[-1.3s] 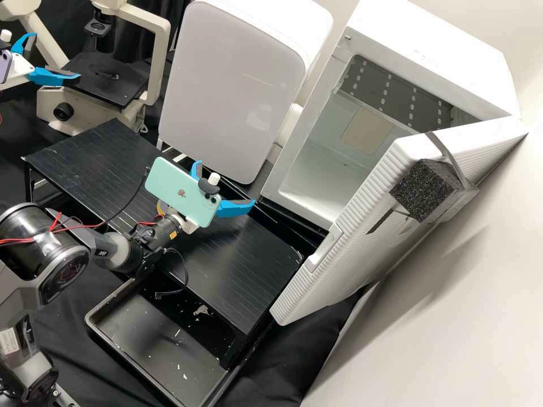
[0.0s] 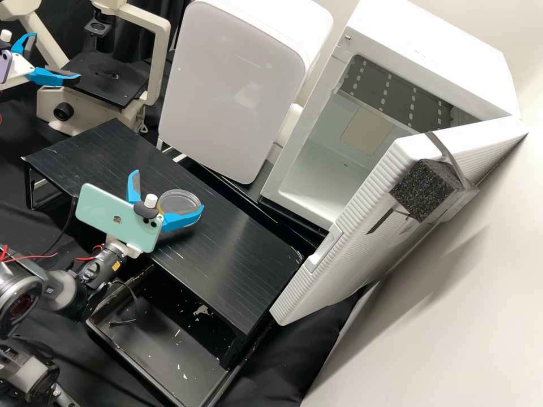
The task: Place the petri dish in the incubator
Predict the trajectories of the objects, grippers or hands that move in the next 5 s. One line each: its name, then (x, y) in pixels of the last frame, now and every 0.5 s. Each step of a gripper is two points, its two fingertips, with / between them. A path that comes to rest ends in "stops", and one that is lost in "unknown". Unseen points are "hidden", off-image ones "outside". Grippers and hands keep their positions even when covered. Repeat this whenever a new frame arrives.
clear petri dish: (180, 208) (180, 208) (180, 208) (180, 208) (181, 208) (182, 208) (184, 208) (193, 211) (240, 216) (305, 218) (324, 211)
right gripper: (138, 170)/(204, 206) (141, 173)/(206, 210) (148, 181)/(210, 219) (156, 188)/(216, 227) (157, 185)/(215, 223) (161, 185)/(215, 218) (165, 184)/(214, 213) (176, 187)/(222, 218) (226, 191)/(268, 228) (296, 190)/(329, 237) (318, 184)/(344, 230)

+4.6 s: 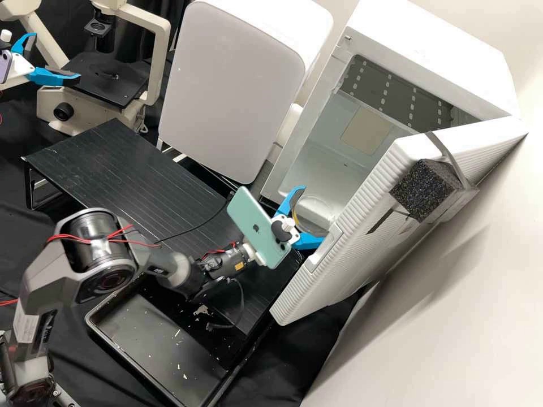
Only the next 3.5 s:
clear petri dish: (312, 215) (327, 210) (344, 206) (340, 198) stops
right gripper: (305, 187)/(333, 237) (321, 184)/(347, 228) (339, 184)/(362, 225) (334, 177)/(360, 215) (328, 171)/(361, 212) (319, 171)/(356, 217) (294, 179)/(339, 231) (255, 182)/(303, 243)

